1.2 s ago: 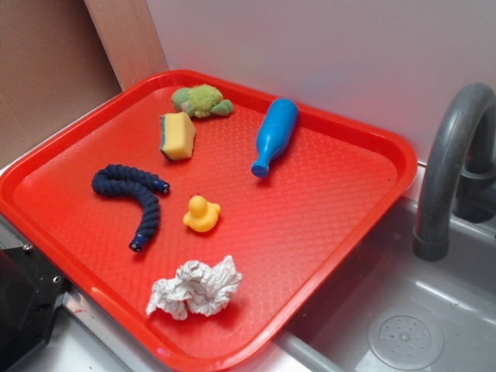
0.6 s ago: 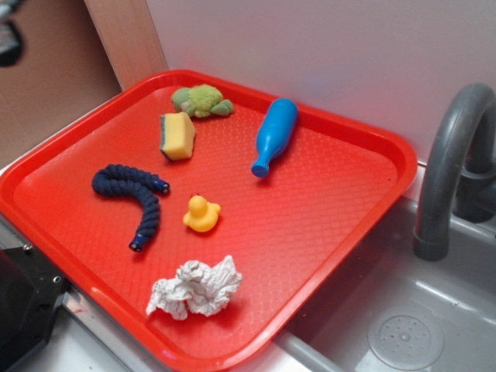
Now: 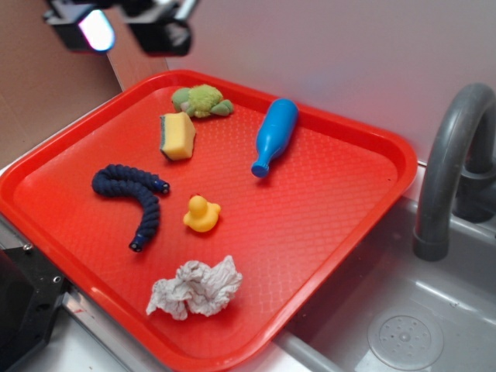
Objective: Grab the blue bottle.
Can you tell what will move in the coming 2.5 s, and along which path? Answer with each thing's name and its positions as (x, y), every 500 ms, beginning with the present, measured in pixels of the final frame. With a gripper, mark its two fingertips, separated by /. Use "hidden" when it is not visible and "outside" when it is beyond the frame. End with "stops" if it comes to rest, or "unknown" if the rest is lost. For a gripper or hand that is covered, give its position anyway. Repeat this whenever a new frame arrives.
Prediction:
blue plastic bottle: (275, 134) (275, 134) (279, 134) (282, 134) (253, 102) (204, 30)
black robot gripper: (95, 49)/(153, 52) (184, 78)/(242, 80) (235, 121)/(284, 128) (260, 141)/(301, 150) (230, 105)/(266, 121) (186, 29)/(215, 52)

